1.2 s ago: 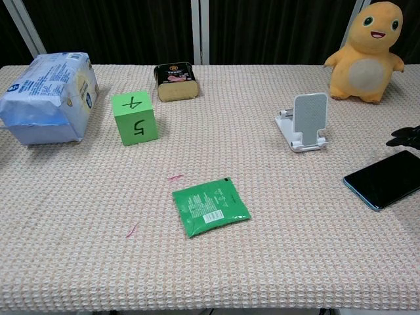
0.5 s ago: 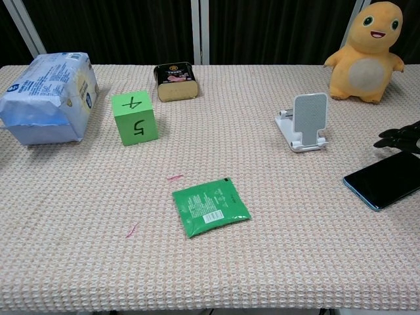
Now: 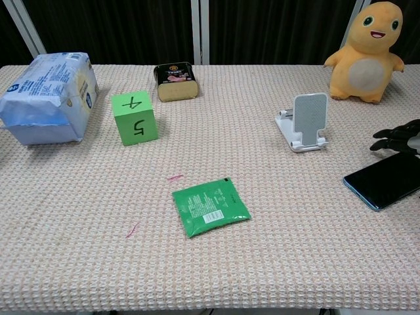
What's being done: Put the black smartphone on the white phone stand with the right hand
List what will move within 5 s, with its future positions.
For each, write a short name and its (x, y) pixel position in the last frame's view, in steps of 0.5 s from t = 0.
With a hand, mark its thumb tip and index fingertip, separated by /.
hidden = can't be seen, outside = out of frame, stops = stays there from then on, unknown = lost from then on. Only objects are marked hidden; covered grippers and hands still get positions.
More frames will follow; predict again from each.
black smartphone: (392, 179) (394, 180) (390, 184) (388, 172) (392, 85) (348, 79) (343, 85) (327, 83) (317, 99) (318, 106) (321, 106)
right five-fingered robot hand: (419, 179)/(373, 136) (418, 196)/(373, 136) (417, 199)/(379, 146) (417, 186)/(383, 144) (419, 82)/(391, 47) (351, 36)/(304, 1) (341, 47)/(293, 29) (327, 48)/(281, 32) (316, 64)/(269, 51) (317, 71)/(270, 59) (322, 71)/(274, 59)

